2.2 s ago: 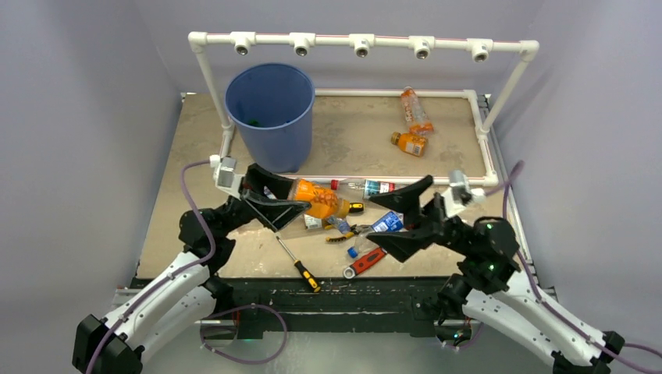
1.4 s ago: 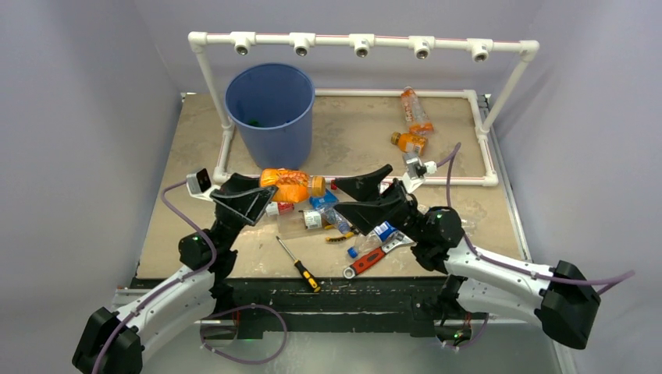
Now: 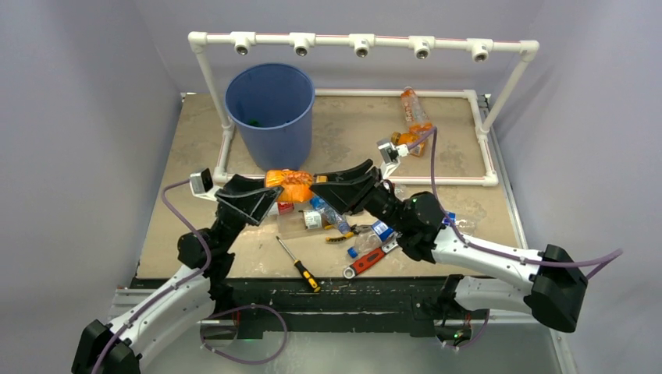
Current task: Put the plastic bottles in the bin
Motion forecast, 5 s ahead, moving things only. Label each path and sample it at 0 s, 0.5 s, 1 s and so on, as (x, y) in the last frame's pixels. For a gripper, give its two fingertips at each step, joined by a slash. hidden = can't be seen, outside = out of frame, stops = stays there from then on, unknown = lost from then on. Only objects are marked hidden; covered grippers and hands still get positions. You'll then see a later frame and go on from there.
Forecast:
crumpled orange-label bottle: (295, 186) (325, 156) (294, 130) (270, 105) (258, 82) (256, 101) hidden hidden hidden hidden hidden
robot's left gripper: (286, 175)/(281, 185) (259, 157)/(275, 165) (238, 180)/(268, 177) (230, 175)/(259, 174) (228, 176)/(258, 175) (219, 177)/(249, 173) (221, 177)/(251, 173) (226, 177)/(257, 174) (239, 172)/(267, 169) (267, 162)/(298, 165) (261, 164)/(291, 168)
robot's right gripper: (312, 184)/(314, 177) (341, 155)/(348, 147) (299, 116)/(314, 112) (275, 96)/(289, 93) (261, 68)/(274, 64) (257, 99)/(269, 94) (244, 103)/(270, 92) (316, 122)/(342, 106) (373, 192)/(392, 185) (373, 205)/(397, 207) (372, 210)/(393, 213)

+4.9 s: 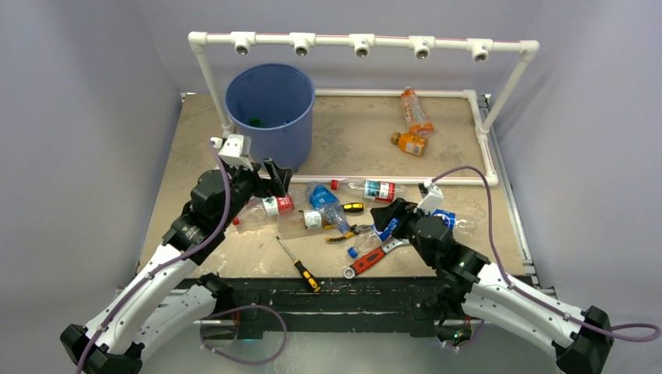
large clear Pepsi bottle: (381, 229) (381, 229) (381, 229) (381, 229) (382, 228) (384, 224) (379, 199) (372, 187) (364, 185) (357, 183) (355, 182)
robot's left gripper: (261, 163)/(292, 168) (262, 165)/(292, 170) (262, 165)/(292, 170) (263, 165)/(292, 171) (263, 165)/(292, 171) (263, 165)/(293, 171) (272, 167)/(298, 179) (311, 187)/(321, 214) (322, 197)/(326, 225) (325, 201)/(329, 227) (329, 211)/(331, 229)
robot's right gripper: (372, 209)/(394, 212) (382, 211)/(403, 222) (386, 215)/(404, 230) (387, 212)/(402, 226) (383, 209)/(398, 223) (388, 209)/(397, 217) (384, 187)/(388, 187) (382, 176)/(381, 171) (365, 178)/(364, 173) (363, 172)/(362, 167) (362, 171)/(361, 166)

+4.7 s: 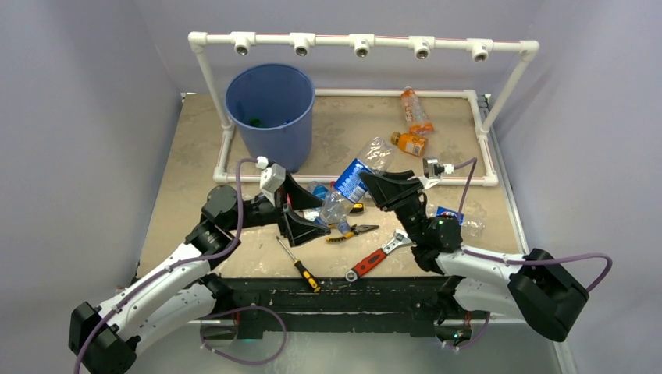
large clear Pepsi bottle: (355, 183) (356, 182) (360, 183) (361, 182) (356, 183) (347, 184) (342, 194) (342, 198) (342, 201) (340, 198) (356, 192)
robot's left gripper: (326, 203)/(330, 228) (330, 216)/(331, 227) (330, 216)/(331, 225) (327, 213)/(329, 223) (328, 210)/(331, 219) (312, 213)/(316, 222) (307, 219)/(310, 230) (308, 217)/(310, 230) (308, 216)/(310, 229) (304, 210)/(307, 224) (291, 186)/(308, 224)
robot's right gripper: (362, 171)/(361, 166) (363, 171)/(362, 166) (370, 175)/(368, 165) (389, 185)/(397, 169) (391, 184)/(411, 167) (383, 171)/(408, 159) (365, 170)/(385, 159) (382, 180)/(402, 170) (364, 182)/(384, 173) (355, 189)/(369, 181) (380, 190)/(387, 179)

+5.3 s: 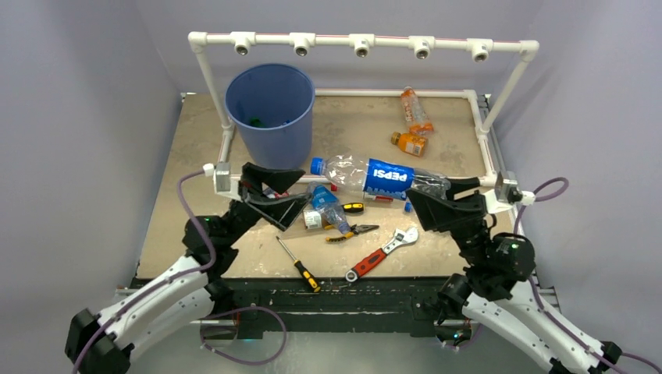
large clear Pepsi bottle: (381, 178) (368, 174) (364, 175) (365, 175) (353, 169) (299, 122) (257, 102) (253, 105) (269, 103) (263, 105) (256, 107)
robot's left gripper: (304, 169)/(311, 192) (298, 157)/(290, 180) (310, 159)/(305, 173) (314, 159)/(312, 166) (306, 153)/(307, 160) (239, 92)/(252, 93) (227, 72)/(239, 69) (244, 85)/(255, 82) (255, 84)/(265, 83) (281, 78)/(291, 80) (270, 80)/(280, 81)
robot's right gripper: (408, 186)/(411, 171) (393, 182)/(394, 168) (389, 183)/(389, 169) (391, 185)/(391, 172) (383, 186)/(387, 167) (427, 199)/(436, 180) (402, 202)/(418, 191) (397, 204)/(414, 195) stops

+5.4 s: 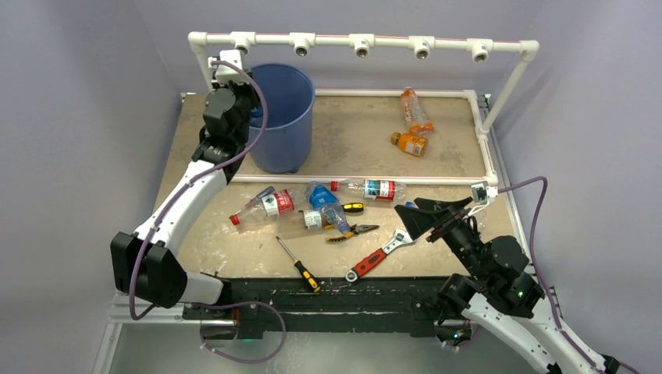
robot's left gripper: (240, 77)/(251, 76) (259, 105)/(269, 105) (238, 87)/(273, 84) (203, 102)/(239, 95) (277, 157)/(310, 163) (279, 161)/(311, 173) (285, 162)/(316, 175) (287, 163)/(318, 176) stops
robot's right gripper: (397, 204)/(414, 198) (398, 204)/(415, 197) (399, 203)/(416, 197) (391, 200)/(410, 198) (390, 188)/(415, 200) (407, 137)/(432, 153) (416, 131)/(440, 141) (407, 129)/(427, 138) (401, 143)/(420, 151) (407, 126)/(429, 136) (398, 130)/(418, 137)

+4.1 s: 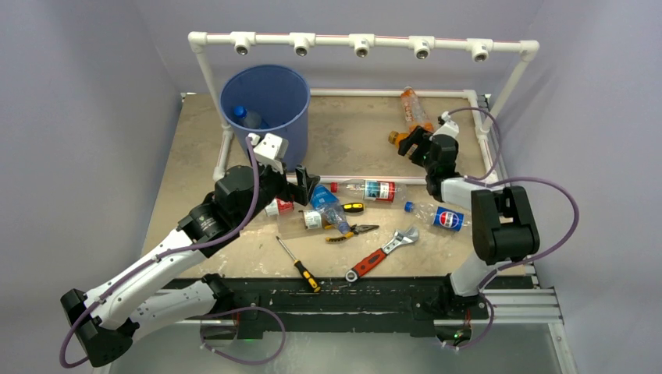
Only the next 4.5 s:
small orange juice bottle: (408, 143) (403, 143) (398, 143) (394, 146) (389, 148) (386, 146) (384, 142) (367, 167) (354, 197) (342, 222)
robot's left gripper: (287, 163)/(318, 176) (289, 164)/(320, 177) (290, 165)/(321, 179) (292, 166)/(322, 180) (293, 166)/(323, 181) (294, 166)/(324, 181) (294, 166)/(324, 181) (290, 165)/(316, 187) (320, 180)/(330, 212) (334, 199)/(335, 225)
robot's right gripper: (402, 141)/(422, 149) (406, 127)/(427, 137) (397, 131)/(417, 139) (383, 143)/(404, 150) (377, 138)/(401, 144) (380, 150)/(402, 155) (384, 155)/(401, 159) (357, 178)/(372, 170) (349, 232)/(355, 213) (335, 242)/(339, 221)

